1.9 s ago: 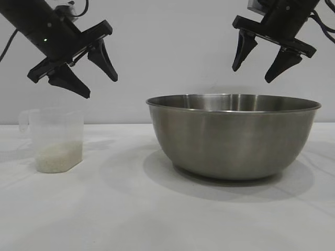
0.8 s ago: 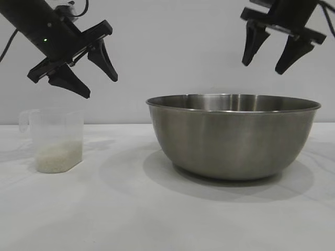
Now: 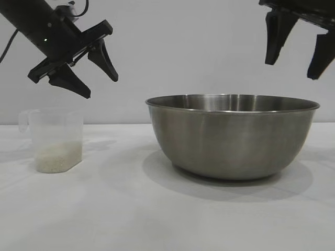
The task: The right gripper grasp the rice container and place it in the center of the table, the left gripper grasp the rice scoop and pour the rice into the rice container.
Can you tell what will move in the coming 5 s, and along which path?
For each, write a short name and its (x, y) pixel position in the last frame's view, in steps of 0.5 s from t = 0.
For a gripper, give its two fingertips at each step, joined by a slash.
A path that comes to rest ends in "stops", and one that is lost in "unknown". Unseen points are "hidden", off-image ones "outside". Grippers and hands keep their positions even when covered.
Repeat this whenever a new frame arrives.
stainless steel bowl: (233, 136) (233, 136) (234, 135) (209, 132) (182, 136) (179, 138) stops
right gripper: (270, 64)/(312, 78) (277, 102)/(317, 115) (293, 122)/(314, 128) (278, 124)/(286, 125) (253, 127)/(261, 130) (225, 108)/(257, 117) (228, 81)/(271, 94) (277, 45)/(311, 55) outside outside outside

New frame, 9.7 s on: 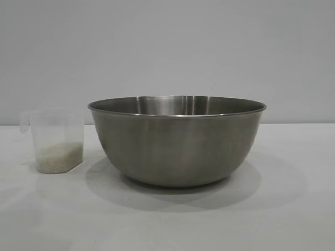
clear plastic measuring cup: (56, 140) (56, 140) (56, 140) (56, 140) (58, 140) (58, 139) (56, 130) (83, 46) (115, 8) (127, 19) (133, 32)
left gripper: outside outside outside (20, 127)/(13, 117) (34, 129)/(29, 120) (45, 126)/(38, 120) (50, 111)/(45, 106) (68, 38)/(76, 23) outside outside (156, 5)/(154, 0)

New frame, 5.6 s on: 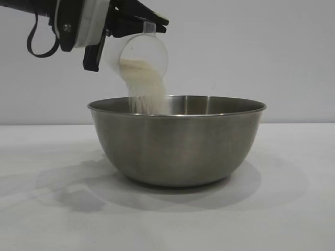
clear plastic measuring cup: (140, 56) (144, 62) (154, 54) (158, 43) (161, 32) (132, 55) (92, 89) (52, 123) (43, 134) (46, 136) (49, 137)
left gripper: (165, 30)/(167, 22) (171, 36)/(175, 28) (183, 29)/(187, 21) (175, 17)/(178, 12) (167, 5)/(168, 2) (136, 30)/(136, 27) (97, 67)/(98, 62) (58, 104)/(59, 97) (34, 122)/(34, 114) (14, 133)/(14, 123) (1, 141)/(0, 129)

